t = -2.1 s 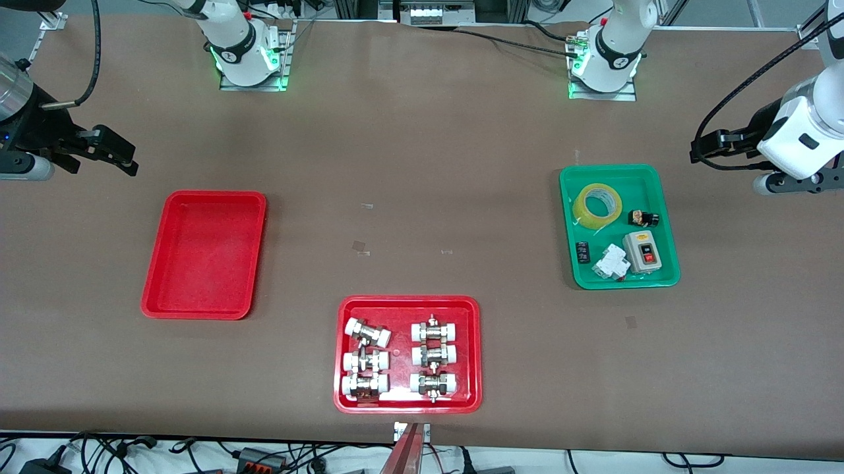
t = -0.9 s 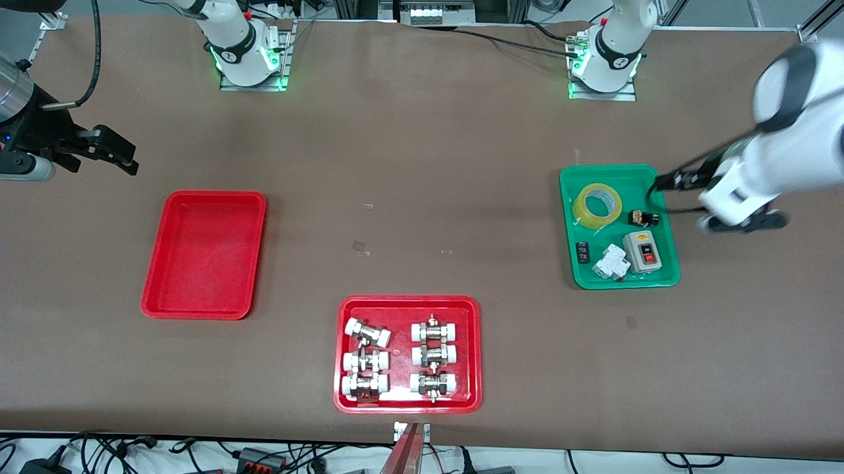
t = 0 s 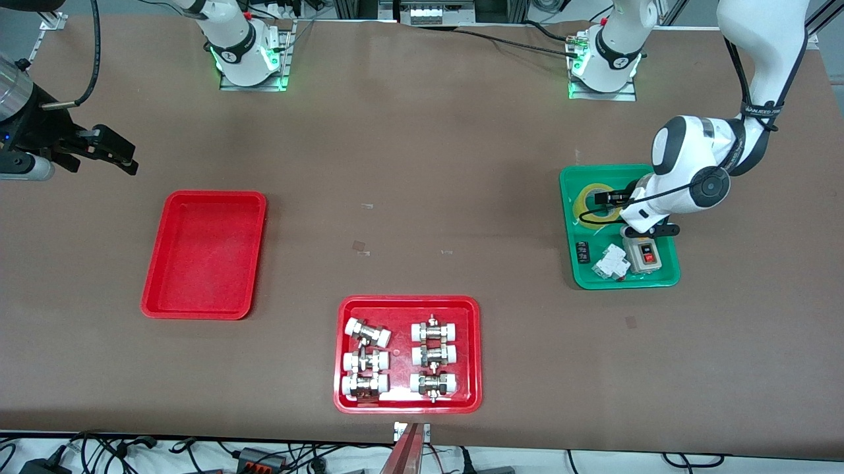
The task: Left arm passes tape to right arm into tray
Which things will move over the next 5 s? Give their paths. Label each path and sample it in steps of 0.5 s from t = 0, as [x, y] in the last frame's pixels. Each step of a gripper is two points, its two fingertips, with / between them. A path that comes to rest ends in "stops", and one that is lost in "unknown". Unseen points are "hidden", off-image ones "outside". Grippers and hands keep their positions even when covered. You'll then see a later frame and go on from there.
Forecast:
yellow tape roll: [597, 205] [598, 205] [601, 202] [631, 174] [624, 166] [538, 195] [422, 218] [374, 238] [363, 247] stops
robot's left gripper: [599, 200]/[632, 198] [603, 202]/[624, 200] [615, 199]/[622, 198] [645, 180]/[654, 179] [673, 152]/[683, 151] [544, 189]/[553, 187] [433, 203]/[439, 198] [374, 219]/[376, 209] [360, 227]/[360, 217] stops
robot's right gripper: [79, 168]/[133, 170] [80, 168]/[133, 170] [80, 168]/[134, 170] [80, 168]/[134, 170] [81, 167]/[134, 170] [92, 173]/[144, 175] [150, 162]/[191, 158] [236, 202]/[259, 189] [304, 245]/[325, 232] [325, 250]/[347, 237] [334, 251]/[346, 242]

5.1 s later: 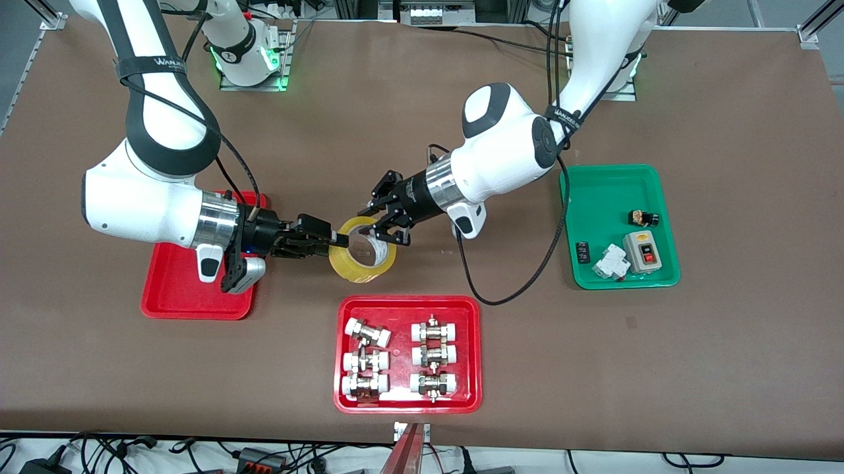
yellow tape roll: [361, 249] [357, 254] [286, 262] [226, 248] [203, 243] [194, 254] stops
robot's left gripper: [361, 232]/[360, 218] [390, 261]/[393, 221] [525, 241]/[552, 210] [635, 202]/[683, 195] [663, 176]/[713, 172] [671, 163]/[723, 159] [667, 164]/[719, 161] [671, 160]/[724, 156] stops
robot's right gripper: [333, 251]/[346, 243] [329, 255]/[342, 247] [255, 267]/[266, 262] [192, 250]/[201, 242] [183, 250]/[197, 236] [167, 267]/[190, 245] [158, 281]/[186, 256] [149, 243]/[190, 226] [126, 172]/[174, 166] [99, 149]/[149, 149] [89, 148]/[140, 150]

